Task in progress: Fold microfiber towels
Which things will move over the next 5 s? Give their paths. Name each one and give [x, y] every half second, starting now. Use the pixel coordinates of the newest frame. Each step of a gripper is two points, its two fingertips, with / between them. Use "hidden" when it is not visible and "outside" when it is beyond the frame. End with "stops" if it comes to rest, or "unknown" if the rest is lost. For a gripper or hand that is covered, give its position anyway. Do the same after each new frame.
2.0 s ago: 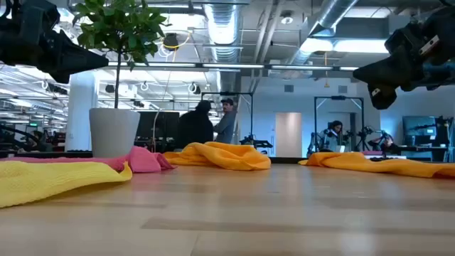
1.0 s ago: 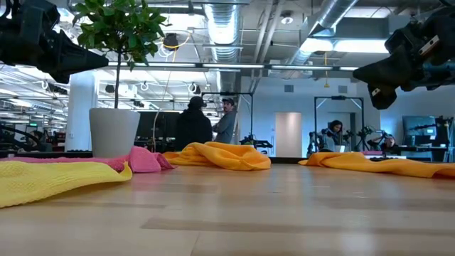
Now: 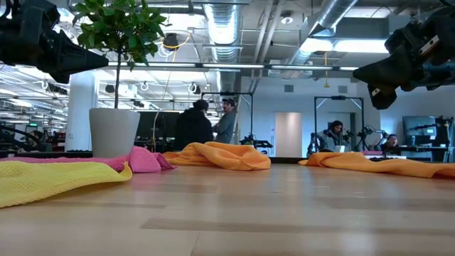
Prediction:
robot's left gripper: [109, 64]/[109, 64] [109, 62]/[109, 62] [115, 24]/[115, 24] [131, 20]/[131, 20] [143, 65]/[143, 65] [147, 71]/[147, 71] [170, 87]/[171, 86] [175, 125]/[184, 122] [175, 144]/[185, 141] [176, 152]/[186, 150] [177, 158]/[188, 156]
robot's right gripper: [354, 74]/[353, 76] [354, 73]/[353, 76] [354, 73]/[353, 76] [354, 73]/[353, 76] [355, 73]/[353, 75] [344, 56]/[344, 57] [327, 42]/[327, 43] [324, 35]/[324, 36] stops

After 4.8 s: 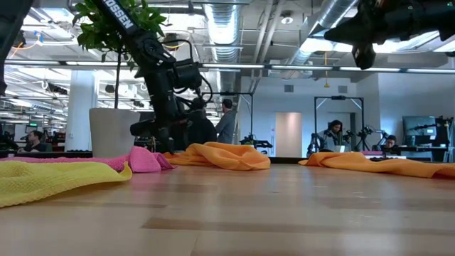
orange microfiber towel: [220, 156] [224, 156] [229, 155] [237, 154] [246, 154] [256, 157] [259, 159] [259, 159] [259, 159] [256, 158] [251, 155]
robot's left gripper: [175, 155]/[186, 153] [185, 155]/[195, 152] [204, 146]/[213, 141] [215, 141]/[222, 135] [227, 135]/[232, 127] [204, 152]/[206, 144] [217, 126]/[219, 117] [240, 141]/[243, 138] [240, 141]/[243, 140] [242, 150]/[244, 149] [221, 118]/[221, 118]
robot's right gripper: [324, 36]/[324, 37] [324, 36]/[324, 37] [324, 36]/[324, 37] [324, 36]/[324, 37] [325, 38]/[324, 39] [325, 40]/[325, 41] [325, 40]/[325, 41] [327, 46]/[327, 47] [327, 46]/[327, 47] [327, 46]/[327, 47] [334, 59]/[334, 59]

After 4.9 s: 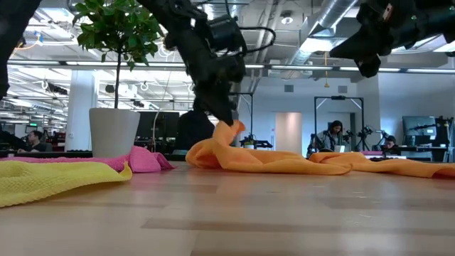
orange microfiber towel: [252, 156] [244, 154] [236, 152] [233, 151] [233, 151] [233, 151] [232, 145] [233, 133] [240, 116] [251, 109] [247, 113]
robot's left gripper: [230, 124]/[230, 124] [186, 119]/[186, 119] [191, 111]/[191, 111] [196, 110]/[196, 110] [196, 110]/[196, 110] [196, 109]/[196, 109] [196, 106]/[196, 106] [190, 70]/[190, 70] [188, 49]/[188, 49] [200, 46]/[200, 46] [199, 52]/[199, 52]
robot's right gripper: [331, 55]/[331, 55] [346, 74]/[345, 74] [357, 97]/[355, 97] [363, 131]/[353, 132] [344, 158]/[333, 156] [345, 178]/[336, 175] [339, 167]/[338, 167] [315, 96]/[315, 96] [309, 64]/[309, 64] [306, 45]/[306, 45] [303, 47]/[303, 47]

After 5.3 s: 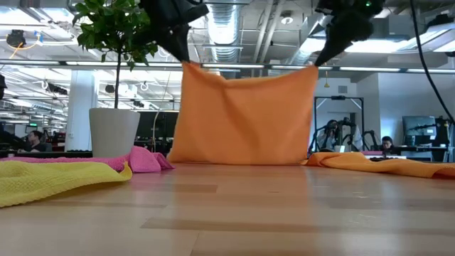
orange microfiber towel: [243, 119] [252, 124] [245, 135] [239, 146] [237, 151] [239, 155] [243, 164] stops
robot's left gripper: [187, 66]/[187, 66] [169, 78]/[169, 78] [140, 101]/[140, 101] [145, 117]/[145, 117] [152, 124]/[152, 124] [160, 137]/[161, 137] [162, 139]/[174, 137] [165, 132]/[167, 130] [143, 143]/[154, 140] [145, 157]/[159, 152] [149, 156]/[162, 152]
robot's right gripper: [318, 66]/[318, 66] [348, 85]/[348, 85] [337, 104]/[337, 104] [320, 132]/[319, 132] [310, 139]/[310, 139] [310, 141]/[311, 140] [310, 140]/[312, 135] [309, 113]/[309, 114] [302, 102]/[302, 103] stops

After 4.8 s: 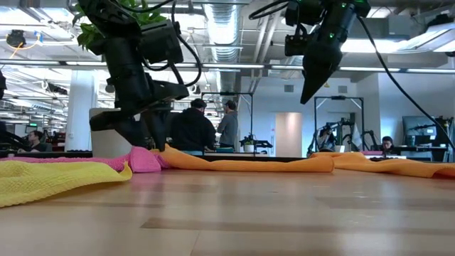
orange microfiber towel: [243, 164] [243, 164] [244, 162] [245, 161] [245, 162] [246, 162] [246, 162] [245, 160] [238, 152] [262, 154] [279, 155]
pink microfiber towel: [103, 162] [103, 162] [113, 161] [122, 161] stops
robot's left gripper: [148, 157]/[162, 152] [149, 157]/[163, 153] [166, 155]/[166, 154] [170, 143]/[172, 142] [168, 144]/[178, 140] [174, 142]/[185, 136] [170, 143]/[181, 139] [181, 145]/[182, 144] [214, 121]/[214, 121] [265, 126]/[265, 126] [293, 130]/[293, 130]
robot's right gripper: [303, 103]/[302, 104] [303, 103]/[303, 104] [303, 103]/[303, 104] [303, 103]/[303, 104] [304, 103]/[303, 104] [304, 103]/[303, 104] [303, 103]/[303, 104] [306, 103]/[305, 104] [313, 77]/[313, 79] [318, 76]/[318, 79] [325, 69]/[324, 72]

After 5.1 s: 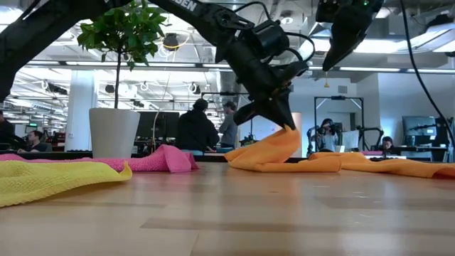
orange microfiber towel: [280, 156] [284, 158] [284, 159] [284, 159] [284, 159] [284, 159] [285, 158] [288, 159] [291, 159] [293, 160] [294, 161]
robot's left gripper: [293, 130]/[293, 129] [290, 131]/[299, 126] [246, 108]/[257, 103] [212, 57]/[223, 51] [202, 49]/[214, 44] stops
robot's right gripper: [325, 68]/[325, 71] [325, 67]/[325, 71] [325, 73]/[319, 77] [275, 113]/[270, 112] [250, 149]/[246, 144] [256, 158]/[253, 149] [266, 159]/[264, 156] [286, 147]/[286, 146] [294, 151]/[294, 151] [309, 155]/[312, 154] [309, 142]/[315, 142]

